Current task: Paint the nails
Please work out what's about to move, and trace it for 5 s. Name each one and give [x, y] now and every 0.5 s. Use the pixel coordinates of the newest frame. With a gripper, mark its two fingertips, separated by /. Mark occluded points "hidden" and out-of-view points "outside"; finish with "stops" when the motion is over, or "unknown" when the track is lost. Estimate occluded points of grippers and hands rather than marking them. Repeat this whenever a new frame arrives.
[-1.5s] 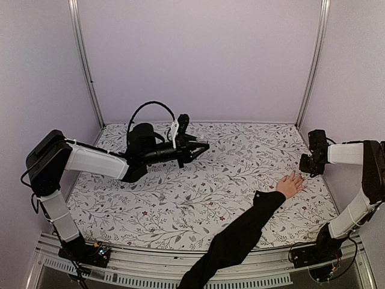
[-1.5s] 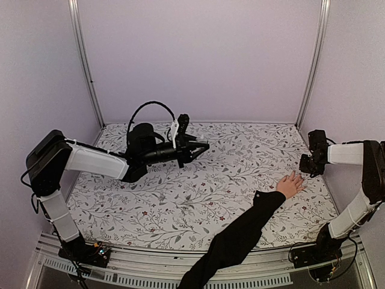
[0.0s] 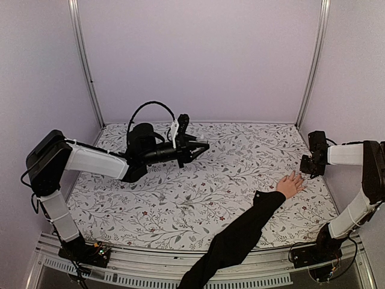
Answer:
clear nail polish bottle: [202, 141] [202, 141] [202, 141] [202, 141] [202, 141] [201, 143] [198, 150] [196, 161] [198, 166] [201, 169] [202, 169]
white nail polish brush cap: [301, 169] [301, 165] [300, 169] [300, 171] [300, 168] [301, 154] [290, 133] [257, 115] [233, 125] [213, 147] [207, 150]
robot's left gripper: [206, 142]/[207, 146] [205, 142]/[207, 145] [205, 142]/[207, 145] [205, 142]/[207, 145] [205, 142]/[207, 145] [205, 142]/[207, 146] [200, 149]/[201, 153] [199, 159]/[200, 164] [208, 172]/[207, 178] stops
robot's right gripper: [308, 168]/[311, 169] [308, 163]/[311, 164] [306, 169]/[309, 170] [306, 171]/[309, 172] [307, 168]/[309, 168] [307, 156]/[310, 156] [287, 130]/[290, 130] [252, 110]/[253, 108] [225, 128]/[225, 125] [208, 155]/[208, 151] [203, 155]/[203, 151]

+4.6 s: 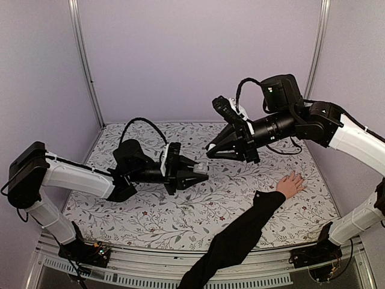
white nail polish brush cap: [211, 150] [206, 150] [206, 149] [206, 152] [206, 153] stops
robot's right gripper: [208, 155]/[207, 151] [203, 155]/[203, 151] [203, 154]/[203, 150] [203, 157]/[203, 153] [203, 159]/[203, 155] [202, 161]/[203, 157] [203, 163]/[203, 158] [203, 164]/[203, 158] [201, 164]/[201, 160] [200, 164]/[201, 160] [202, 160]/[202, 156]

